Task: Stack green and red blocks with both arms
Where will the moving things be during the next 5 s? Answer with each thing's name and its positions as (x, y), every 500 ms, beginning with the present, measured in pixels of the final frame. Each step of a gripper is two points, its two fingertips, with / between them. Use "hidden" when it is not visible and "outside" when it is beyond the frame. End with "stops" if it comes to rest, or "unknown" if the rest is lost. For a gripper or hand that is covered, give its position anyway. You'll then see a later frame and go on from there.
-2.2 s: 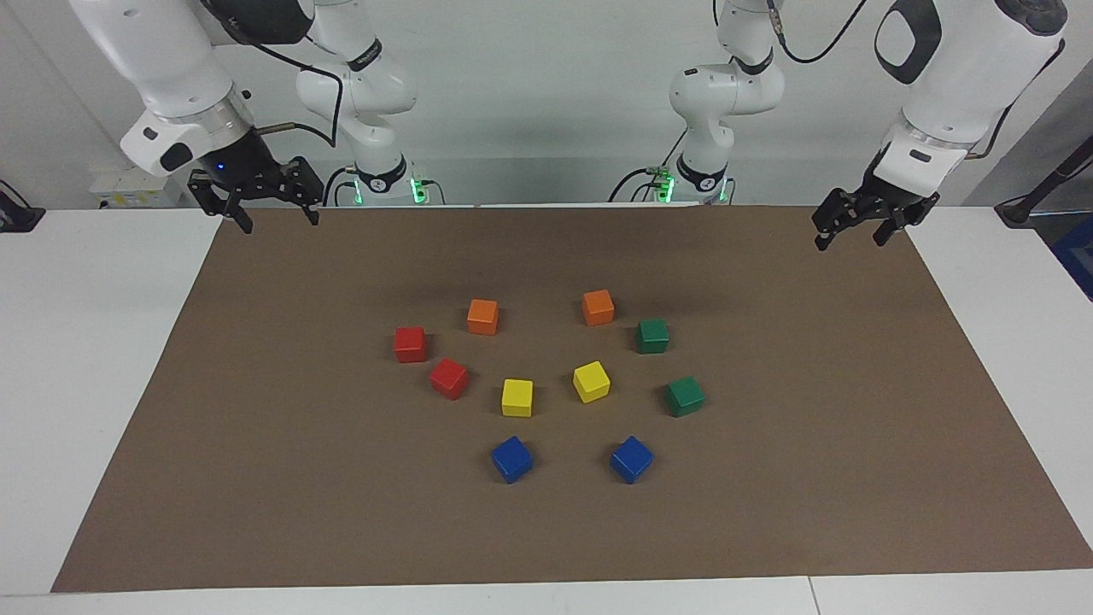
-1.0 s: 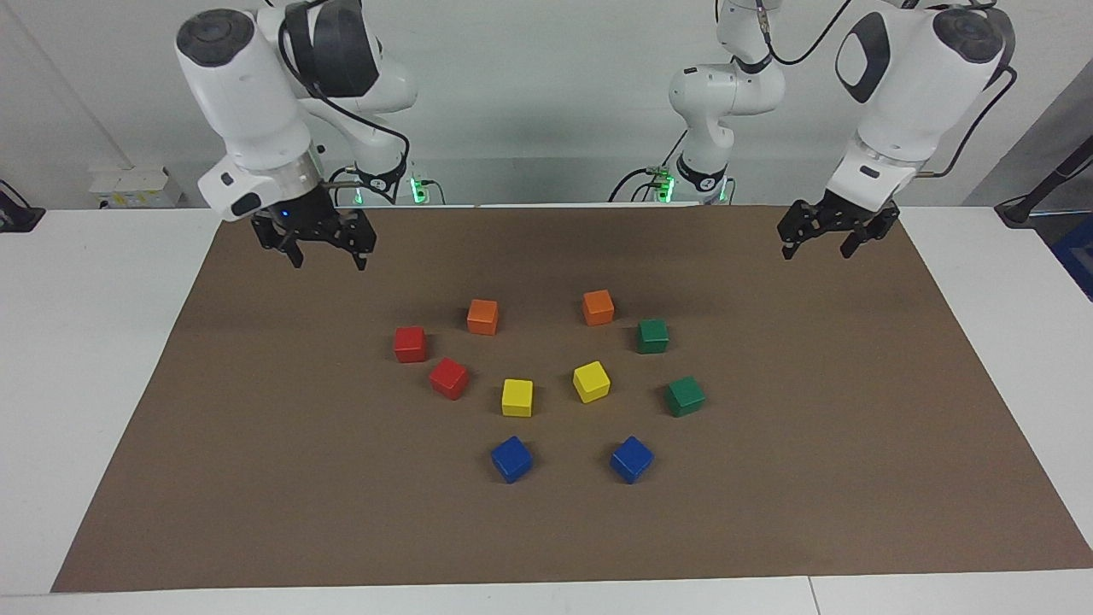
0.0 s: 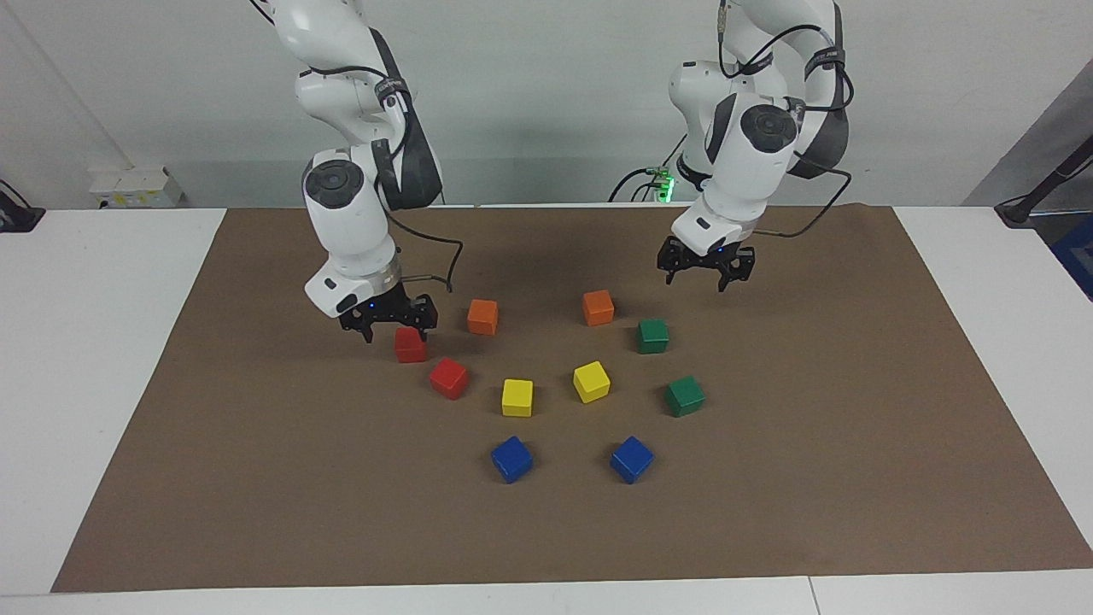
red block: (410, 345) (410, 345) (410, 345) (376, 353) (336, 362) (301, 368) stops
green block: (652, 337) (652, 337) (652, 337) (652, 337) (652, 337) (663, 339) (751, 339) (829, 335) (844, 335) stops
robot's left gripper: (672, 282)/(720, 289) (659, 291)/(706, 297) (636, 313)/(682, 320) (628, 325)/(673, 332) (627, 337)/(668, 344) (639, 343)/(664, 346) (738, 345)/(764, 346) (824, 335)/(849, 335) (828, 342)/(851, 341) (826, 343)/(858, 342) (839, 338)/(886, 341)
robot's right gripper: (372, 339)/(422, 339) (379, 342)/(428, 340) (383, 343)/(430, 340) (392, 349)/(423, 347) (308, 365)/(337, 362) (284, 368)/(313, 365) (284, 372)/(314, 369) (243, 352)/(294, 347) (290, 328)/(347, 330) (407, 356)/(458, 360) (403, 368)/(448, 384)

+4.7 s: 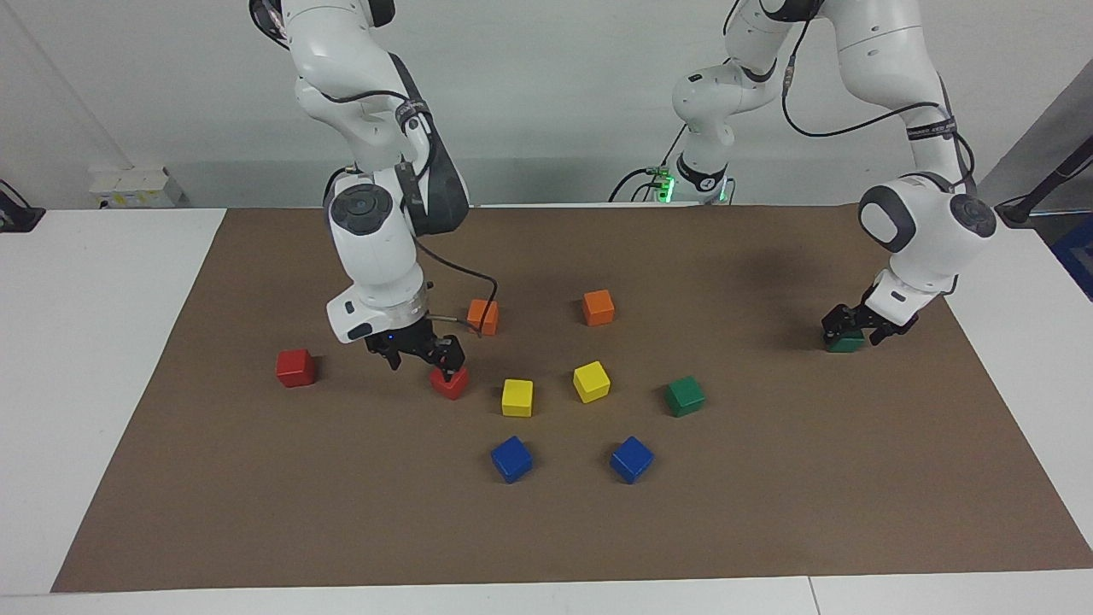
red block: (449, 378) (448, 378) (447, 380) (447, 381) (446, 381) (425, 378) (326, 358) (266, 343) (274, 347) stops
green block: (685, 396) (685, 396) (685, 396) (685, 396) (686, 397) (699, 396) (775, 371) (874, 330) (873, 331) (862, 329) (864, 326)
robot's left gripper: (829, 341)/(872, 341) (800, 345)/(849, 344) (698, 356)/(744, 345) (669, 393)/(710, 378) (666, 403)/(703, 386) (674, 401)/(696, 391) (758, 367)/(784, 361) (856, 326)/(885, 327) (847, 328)/(874, 330) stops
robot's right gripper: (399, 367)/(448, 377) (407, 372)/(451, 390) (415, 380)/(457, 399) (422, 379)/(464, 397) (427, 377)/(467, 394) (421, 383)/(446, 392) (315, 355)/(346, 358) (249, 350)/(279, 349) (266, 354)/(295, 353) (273, 351)/(302, 348) (274, 350)/(304, 346)

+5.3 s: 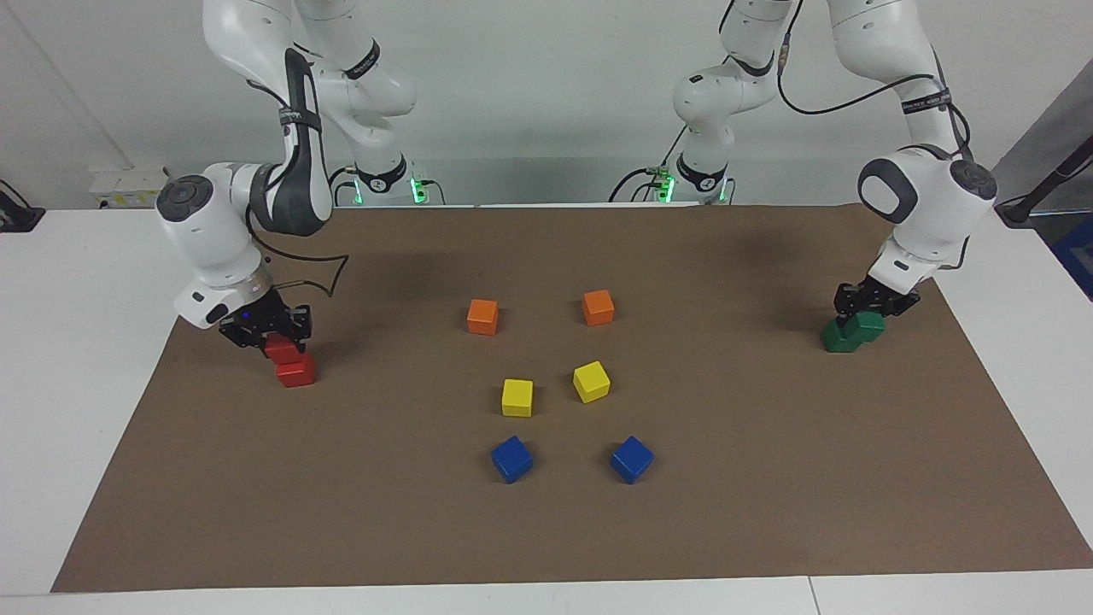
robot's left gripper: (844, 323)/(869, 324) (831, 324)/(871, 325) (847, 318)/(894, 322) (896, 288)/(951, 293) (892, 257)/(948, 257) (873, 236)/(926, 232) (867, 222)/(920, 217) (845, 225)/(899, 221) (836, 227)/(891, 225) stops
robot's right gripper: (271, 354)/(301, 350) (271, 358)/(300, 354) (271, 358)/(301, 354) (270, 359)/(300, 355) (270, 360)/(299, 356) (270, 360)/(299, 356) (271, 360)/(300, 356) (264, 359)/(314, 353) (262, 357)/(313, 351) (257, 301)/(313, 298) (231, 207)/(293, 204)

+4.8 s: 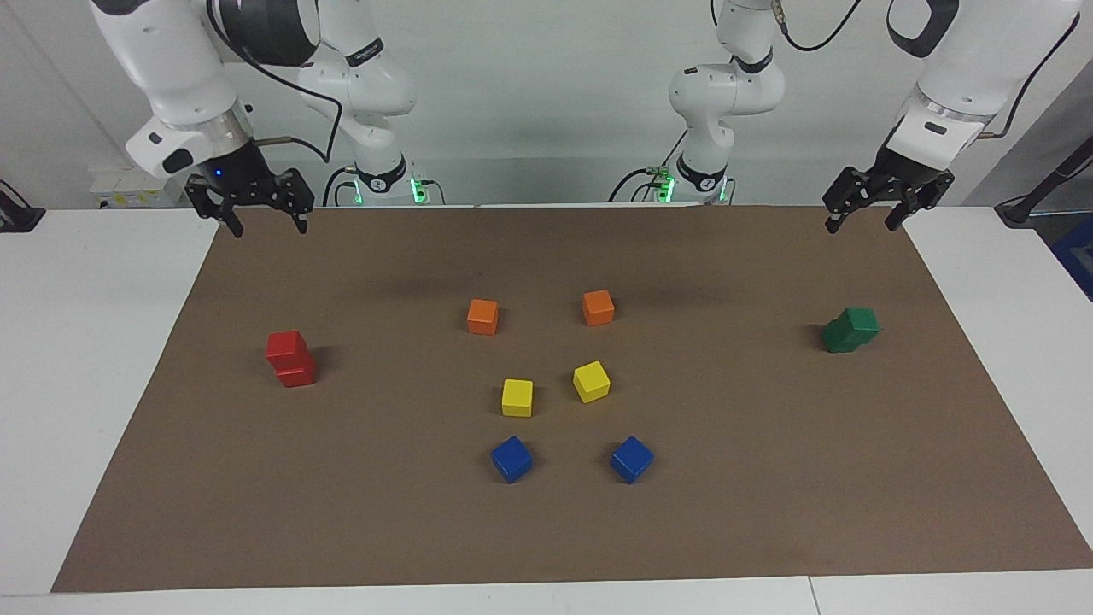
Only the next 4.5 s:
robot's right gripper: (242, 233)/(302, 229) (230, 213)/(292, 210) (226, 222)/(289, 219) (231, 220)/(295, 215) (221, 219)/(285, 214) (219, 217)/(283, 213) (226, 223)/(290, 220) (217, 224)/(280, 224) (200, 226)/(264, 227) (198, 226)/(262, 228)

